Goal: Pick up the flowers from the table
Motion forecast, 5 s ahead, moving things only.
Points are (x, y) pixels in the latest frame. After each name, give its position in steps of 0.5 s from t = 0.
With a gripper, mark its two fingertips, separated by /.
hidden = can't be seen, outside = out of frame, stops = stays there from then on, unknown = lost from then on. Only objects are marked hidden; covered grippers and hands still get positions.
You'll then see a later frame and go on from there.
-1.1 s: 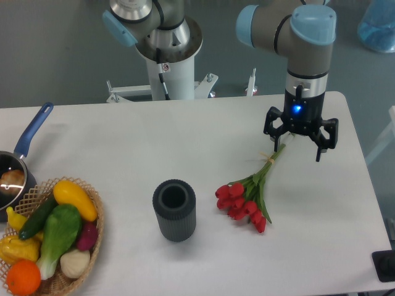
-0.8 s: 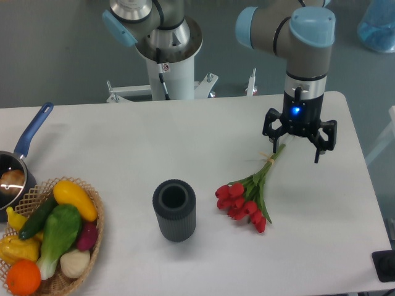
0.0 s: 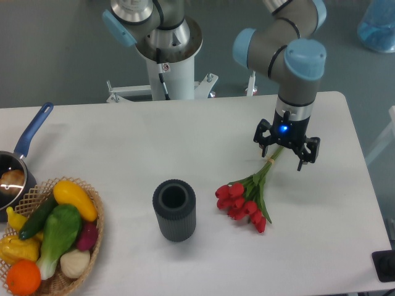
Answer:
bunch of red tulips: (249, 193) (249, 193) (249, 193) (249, 193) (249, 193) (249, 193) (249, 192) (262, 197) (274, 219) (266, 225) (270, 224)
gripper: (299, 167)/(266, 155) (283, 165)/(256, 150) (281, 170)/(255, 153) (279, 175)/(254, 157) (275, 175)/(254, 161) (269, 172)/(259, 165) (268, 171)/(265, 169) (282, 174)/(279, 173) (291, 198)/(287, 196) (278, 204)/(274, 203) (282, 203)/(278, 202)

